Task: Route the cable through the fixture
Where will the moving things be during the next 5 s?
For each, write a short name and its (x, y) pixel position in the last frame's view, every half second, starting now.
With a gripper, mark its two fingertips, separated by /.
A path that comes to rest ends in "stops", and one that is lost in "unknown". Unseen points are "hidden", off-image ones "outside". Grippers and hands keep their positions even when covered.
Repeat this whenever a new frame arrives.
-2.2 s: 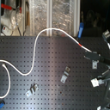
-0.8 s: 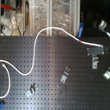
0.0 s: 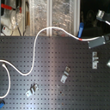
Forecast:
white cable with red band: (35, 47) (33, 47) (32, 47) (31, 46) (31, 46) (31, 47) (31, 47) (32, 47) stops
robot's right gripper: (108, 37)/(108, 35) (101, 40)/(101, 39) (94, 42)/(94, 41) (88, 47)/(88, 46) (89, 53)/(89, 52) (89, 57)/(89, 56) (89, 57)/(89, 55) (96, 61)/(96, 59) (95, 63)/(95, 62) (93, 62)/(93, 61) (91, 62)/(91, 61)

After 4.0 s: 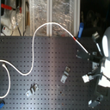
white cable with red band: (33, 48) (33, 48) (32, 47) (32, 47) (32, 47) (31, 47) (31, 46) stops
robot's right gripper: (95, 63)/(95, 62) (93, 62)/(93, 61) (91, 62)/(91, 61) (90, 62)/(91, 61) (90, 61)/(90, 60) (89, 57)/(89, 56) (89, 56)/(89, 56) (88, 56)/(89, 55) (88, 57)/(88, 56) (87, 57)/(88, 56) (85, 56)/(85, 56)

